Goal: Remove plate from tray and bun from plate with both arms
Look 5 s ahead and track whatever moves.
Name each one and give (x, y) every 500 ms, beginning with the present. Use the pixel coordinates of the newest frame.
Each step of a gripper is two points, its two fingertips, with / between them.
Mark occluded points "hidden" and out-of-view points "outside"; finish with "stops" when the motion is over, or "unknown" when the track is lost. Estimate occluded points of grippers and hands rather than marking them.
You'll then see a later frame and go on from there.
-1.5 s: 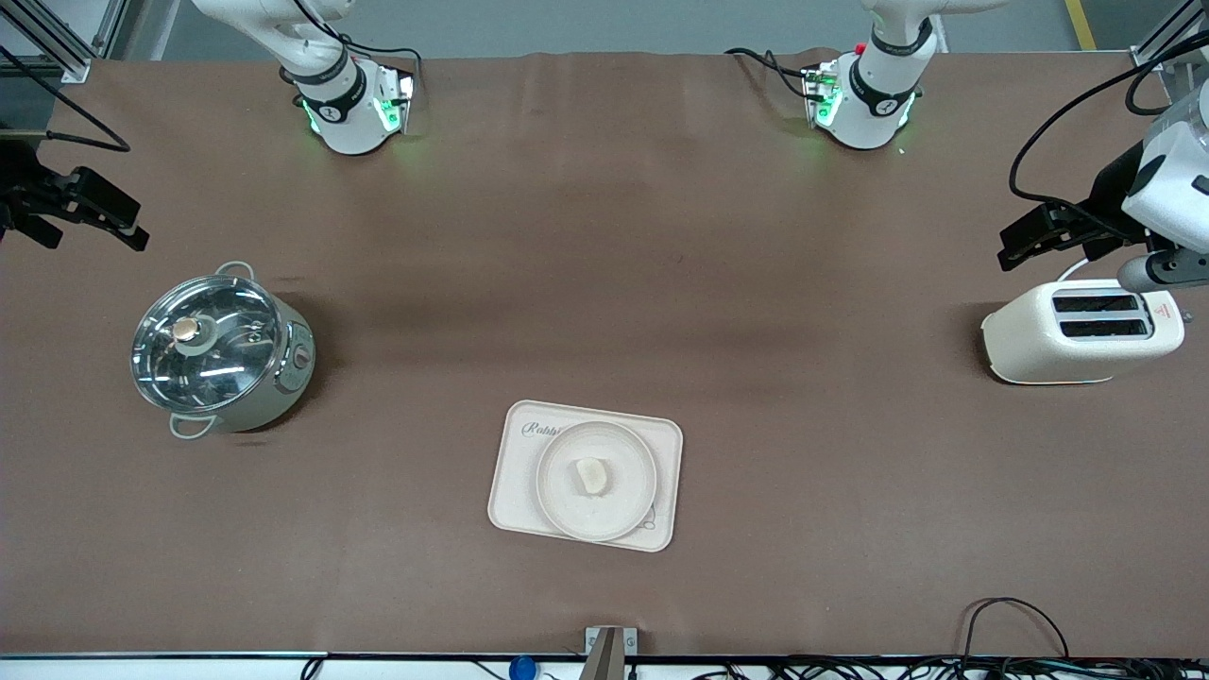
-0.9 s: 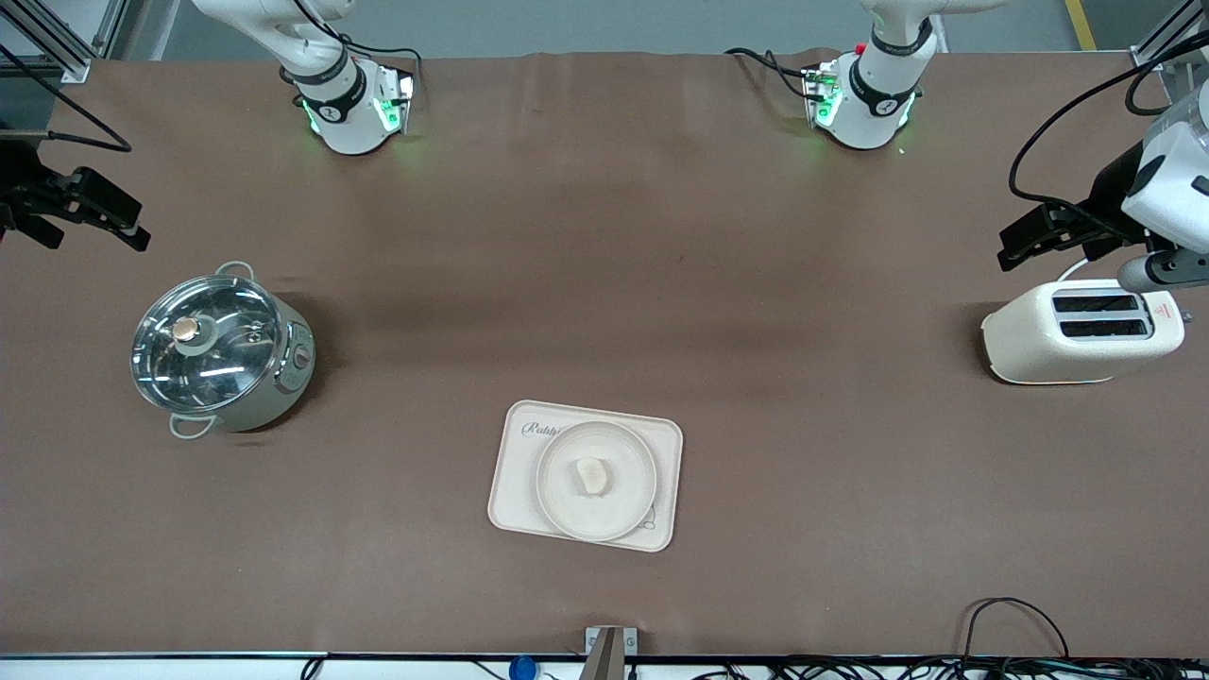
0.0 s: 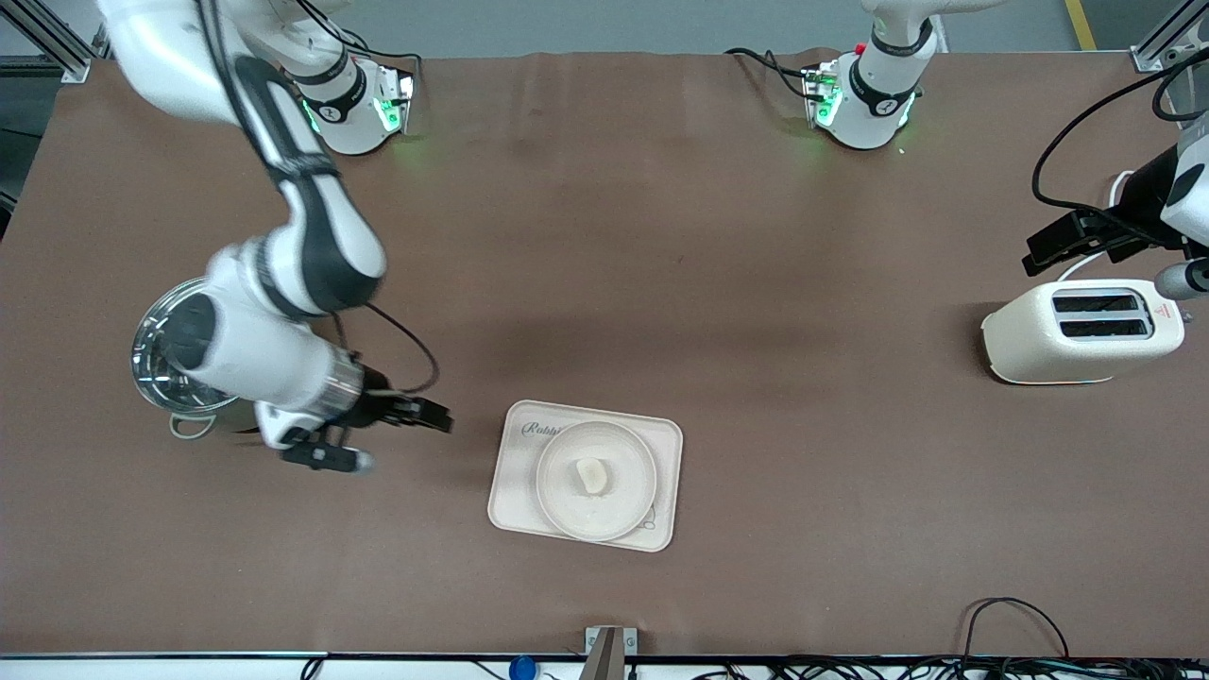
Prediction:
round cream plate: (597, 480) (598, 481) (598, 482) (600, 482) (644, 417) (689, 352) (712, 316) (706, 319) stops
small pale bun: (591, 476) (593, 477) (595, 479) (598, 479) (634, 419) (669, 360) (688, 328) (684, 330) (680, 332) (680, 332) hidden
robot's left gripper: (1029, 270)/(1105, 257) (1048, 284)/(1123, 269) (1035, 294)/(1108, 280) (1042, 294)/(1115, 280) (936, 298)/(1004, 291) (878, 329)/(933, 320) (822, 342)/(872, 333) (789, 331)/(836, 320) (729, 328)/(775, 314) (684, 333)/(730, 321) (668, 335)/(713, 323)
robot's right gripper: (399, 420)/(446, 426) (499, 458)/(524, 465) (532, 461)/(553, 467) (543, 468)/(545, 469) (584, 446)/(586, 447) (650, 346)/(651, 346) (650, 317)/(652, 317) (636, 325)/(655, 324) (540, 395)/(588, 396) (353, 439)/(406, 441) (152, 350)/(217, 353)

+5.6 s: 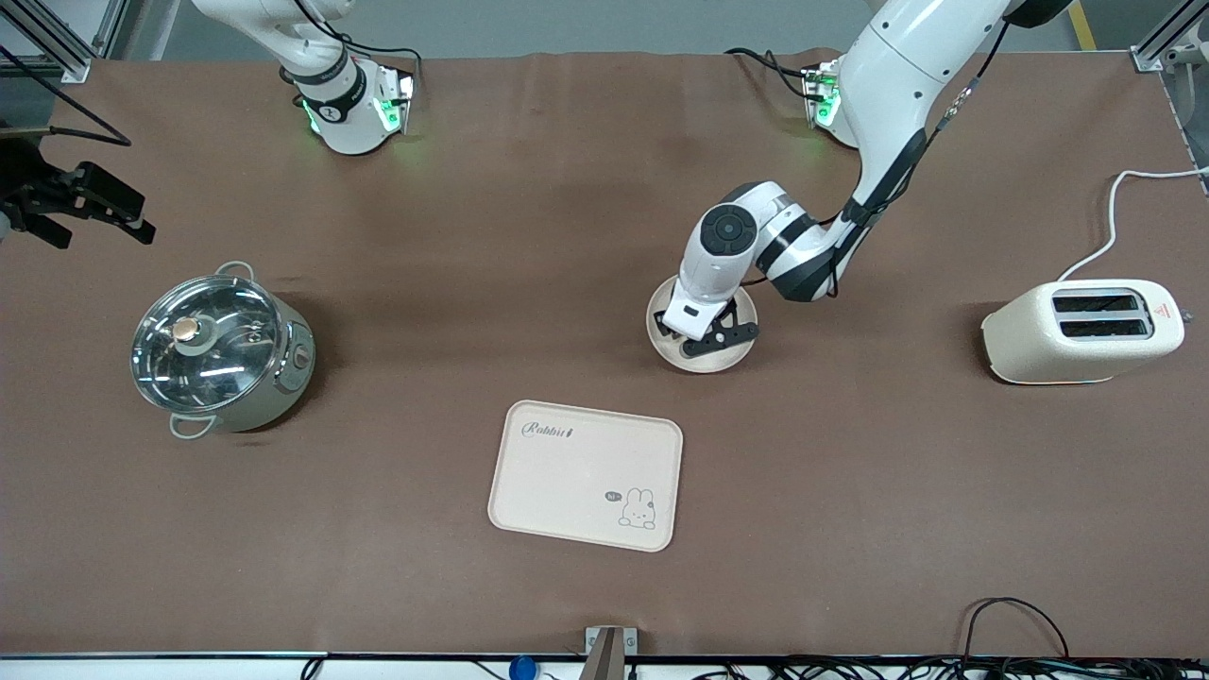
robot's left gripper: (672, 334)/(699, 327) (673, 337)/(695, 330) (674, 335)/(690, 330) (699, 343)/(714, 337) (792, 359)/(808, 354) (850, 375)/(866, 372) (846, 374)/(873, 370) (903, 385)/(958, 371) (950, 357)/(1017, 337) (989, 270)/(1068, 255) (1062, 274)/(1139, 266)
robot's right gripper: (72, 241)/(149, 237) (33, 235)/(118, 234) (43, 238)/(129, 235) (43, 238)/(128, 235) (46, 238)/(132, 235) (56, 238)/(141, 233) stops

